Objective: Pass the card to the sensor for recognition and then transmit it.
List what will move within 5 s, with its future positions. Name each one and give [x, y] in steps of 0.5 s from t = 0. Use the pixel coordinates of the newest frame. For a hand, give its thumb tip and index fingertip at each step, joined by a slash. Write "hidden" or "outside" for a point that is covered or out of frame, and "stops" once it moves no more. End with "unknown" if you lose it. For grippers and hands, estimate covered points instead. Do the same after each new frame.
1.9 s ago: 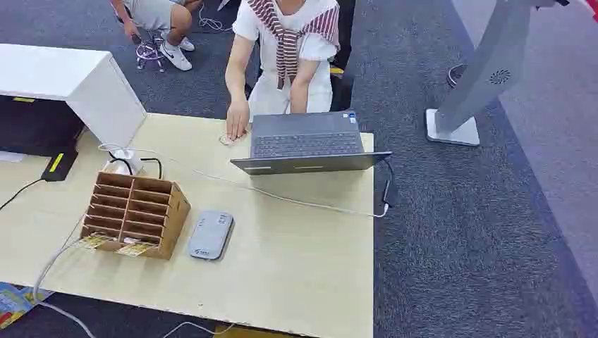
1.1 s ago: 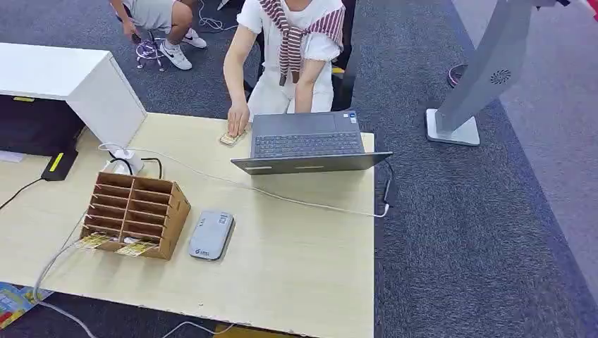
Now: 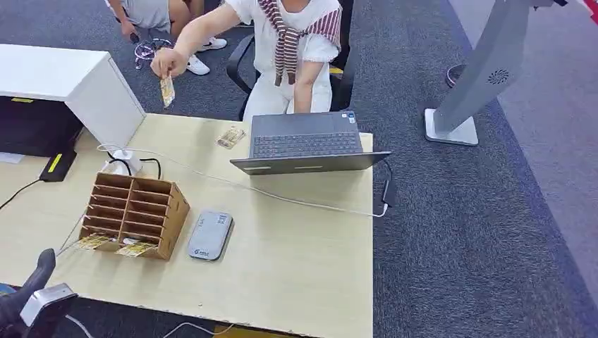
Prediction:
yellow printed card: [167, 91] [134, 108] [137, 135] [144, 150] [159, 156] hidden hidden hidden hidden hidden hidden
five-fingered robot hand: [49, 252]/[0, 230] [67, 213]/[33, 161] [111, 184]/[95, 131] [139, 174]/[132, 123] [160, 172]/[156, 140] [178, 163]/[178, 151] [190, 163]/[191, 150] [195, 197]/[197, 184] [199, 212]/[202, 199] [210, 213]/[213, 201] [216, 211]/[218, 199]
human hand: [171, 75]/[164, 78] [142, 98]/[138, 103] [140, 124]/[138, 130] [144, 137]/[144, 144] [158, 144]/[163, 149] [173, 149]/[178, 154] [241, 104]/[235, 109] [248, 116]/[240, 121] [249, 117]/[235, 122] stops

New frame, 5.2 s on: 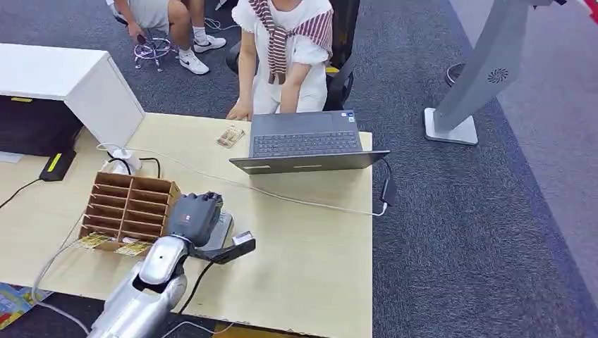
five-fingered robot hand: [216, 209]/[218, 197] [200, 169]/[202, 156] [156, 106]/[157, 94] [145, 94]/[146, 81] [160, 112]/[158, 66] [181, 184]/[179, 132] [181, 289]/[181, 244] [149, 306]/[151, 250] [147, 293]/[145, 239] [144, 279]/[139, 228] [141, 266]/[133, 217]
human hand: [249, 120]/[236, 123] [238, 91]/[243, 106] [165, 96]/[175, 127] [143, 86]/[149, 102] [196, 108]/[194, 115] [219, 117]/[212, 121] outside outside outside outside [244, 120]/[232, 123]

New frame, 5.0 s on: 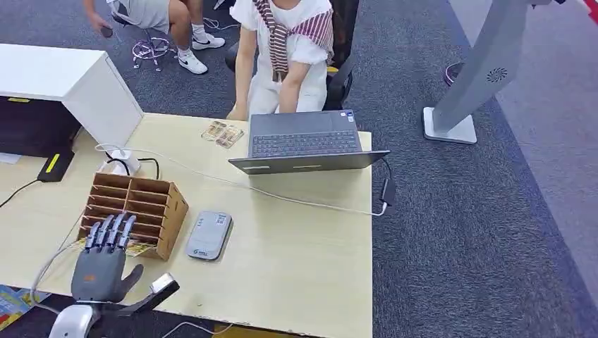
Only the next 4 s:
yellow printed card: [136, 248] [135, 249] [134, 249] [133, 248] [130, 245] [144, 232] [152, 201] [157, 145] [168, 111]
five-fingered robot hand: [141, 266]/[133, 217] [134, 262]/[130, 227] [127, 258]/[127, 237] [124, 255]/[126, 242] [125, 252]/[128, 241] [136, 234]/[139, 221] [144, 201]/[147, 189] [153, 143]/[156, 130] [161, 108]/[162, 95]
human hand: [244, 120]/[232, 123] [242, 121]/[231, 124] [241, 121]/[230, 124] [240, 121]/[229, 124] [240, 121]/[229, 124] [240, 121]/[229, 124] [253, 107]/[247, 120] [221, 83]/[224, 100] [175, 89]/[178, 107]

